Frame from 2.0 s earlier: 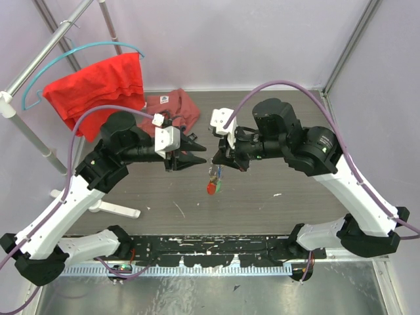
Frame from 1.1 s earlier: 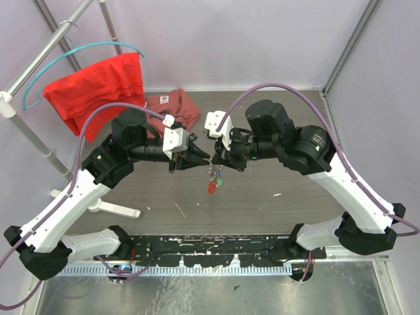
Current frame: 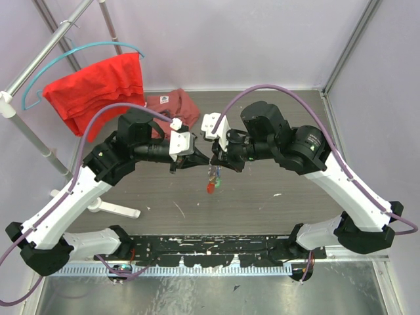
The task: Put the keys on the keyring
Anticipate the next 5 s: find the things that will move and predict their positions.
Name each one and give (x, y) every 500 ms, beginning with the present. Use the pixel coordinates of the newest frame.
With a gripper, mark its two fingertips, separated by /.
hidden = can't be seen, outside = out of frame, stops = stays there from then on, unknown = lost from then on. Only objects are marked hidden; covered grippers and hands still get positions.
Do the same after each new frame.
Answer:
red-handled keyring with keys: (213, 179) (211, 179) (212, 174) (208, 164) (205, 151) (206, 152) (206, 152) (204, 151) (205, 151) (208, 157) (212, 170)
robot's left gripper: (210, 162)/(210, 162) (210, 161)/(210, 161) (209, 159)/(209, 159) (204, 147)/(204, 147) (201, 137)/(201, 137) (201, 136)/(201, 136) (202, 137)/(202, 137) (201, 137)/(201, 137) (201, 136)/(201, 136) (203, 139)/(203, 139) (208, 152)/(208, 152)
robot's right gripper: (212, 161)/(212, 161) (212, 161)/(212, 161) (216, 153)/(220, 145) (229, 130)/(236, 130) (211, 134)/(216, 133) (210, 135)/(212, 134) (211, 134)/(211, 134) (211, 134)/(211, 134) (208, 136)/(209, 136) (215, 134)/(220, 130) (216, 152)/(219, 143)

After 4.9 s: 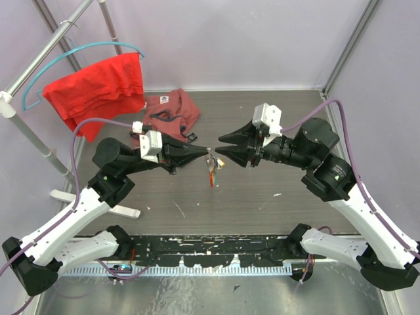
red-handled keyring with keys: (212, 169) (211, 174) (211, 175) (212, 176) (213, 179) (213, 183) (210, 183) (211, 182) (208, 178) (214, 161) (208, 155)
robot's left gripper: (208, 149)/(208, 149) (208, 157)/(208, 157) (209, 158)/(209, 158) (210, 157)/(210, 157) (206, 153)/(206, 162) (208, 159)/(208, 166) (209, 162)/(209, 168) (209, 166)/(209, 166) (208, 159)/(208, 159) (208, 144)/(208, 144) (202, 141)/(202, 141)
robot's right gripper: (216, 147)/(219, 138) (214, 159)/(215, 150) (212, 160)/(213, 155) (212, 158)/(212, 158) (220, 156)/(220, 156) (216, 166)/(216, 166) (212, 166)/(212, 166) (211, 167)/(211, 167) (216, 159)/(220, 151) (227, 134)/(232, 132) (227, 133)/(231, 130)

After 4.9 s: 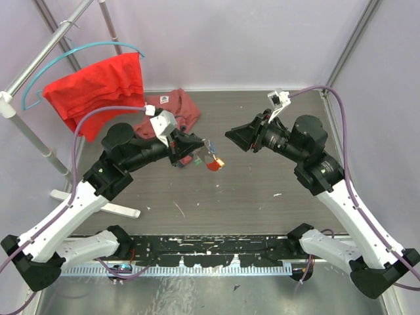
red-handled keyring with keys: (208, 156) (207, 151) (209, 151) (211, 151) (213, 151) (212, 152) (212, 150) (211, 150) (212, 151) (213, 153) (214, 162)
robot's left gripper: (204, 141)/(204, 141) (203, 136)/(203, 136) (206, 132)/(206, 132) (208, 130)/(208, 130) (209, 131)/(209, 131) (209, 131)/(209, 131) (210, 130)/(210, 130) (210, 130)/(210, 130) (211, 130)/(211, 130) (211, 133)/(211, 133) (214, 139)/(214, 139)
robot's right gripper: (227, 133)/(232, 130) (218, 136)/(221, 132) (219, 133)/(220, 129) (219, 132)/(219, 129) (217, 132)/(218, 130) (217, 132)/(217, 132) (216, 134)/(216, 134) (216, 134)/(216, 134) (217, 132)/(217, 132) (222, 132)/(223, 128) (222, 147)/(223, 138)

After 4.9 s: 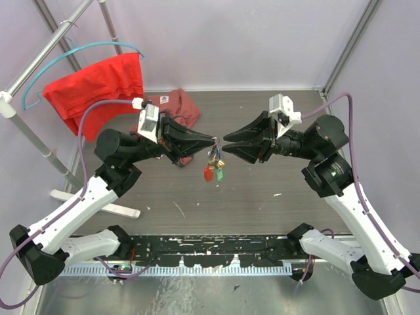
red-handled keyring with keys: (214, 161) (215, 162) (214, 163) (214, 163) (213, 172) (213, 174) (212, 173) (207, 176) (206, 176) (210, 167) (207, 161)
robot's left gripper: (214, 139)/(214, 139) (216, 141)/(216, 141) (217, 141)/(217, 141) (217, 141)/(217, 141) (213, 138)/(214, 150) (210, 152)/(210, 162) (210, 155)/(210, 163) (210, 158)/(210, 161) (211, 161)/(211, 161) (209, 151)/(209, 151) (207, 143)/(207, 143)
robot's right gripper: (223, 146)/(224, 137) (221, 148)/(221, 141) (219, 148)/(219, 142) (219, 144)/(219, 144) (223, 147)/(223, 147) (216, 161)/(216, 161) (213, 161)/(213, 161) (212, 163)/(212, 163) (212, 163)/(212, 162) (220, 146)/(225, 139) (222, 136)/(227, 130)

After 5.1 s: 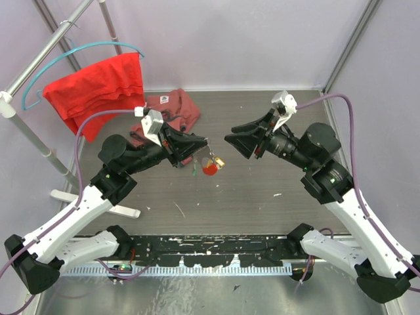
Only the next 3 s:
red-handled keyring with keys: (206, 159) (209, 166) (217, 186) (227, 199) stops
robot's left gripper: (206, 140)/(206, 140) (205, 146)/(205, 146) (216, 174)/(216, 174) (225, 175)/(230, 179) (186, 139)/(203, 147) (133, 135)/(154, 137) (119, 156)/(141, 159)
robot's right gripper: (226, 136)/(232, 128) (237, 131)/(251, 122) (244, 131)/(267, 122) (255, 131)/(281, 125) (255, 133)/(282, 128) (271, 137)/(298, 135) (297, 150)/(325, 150)

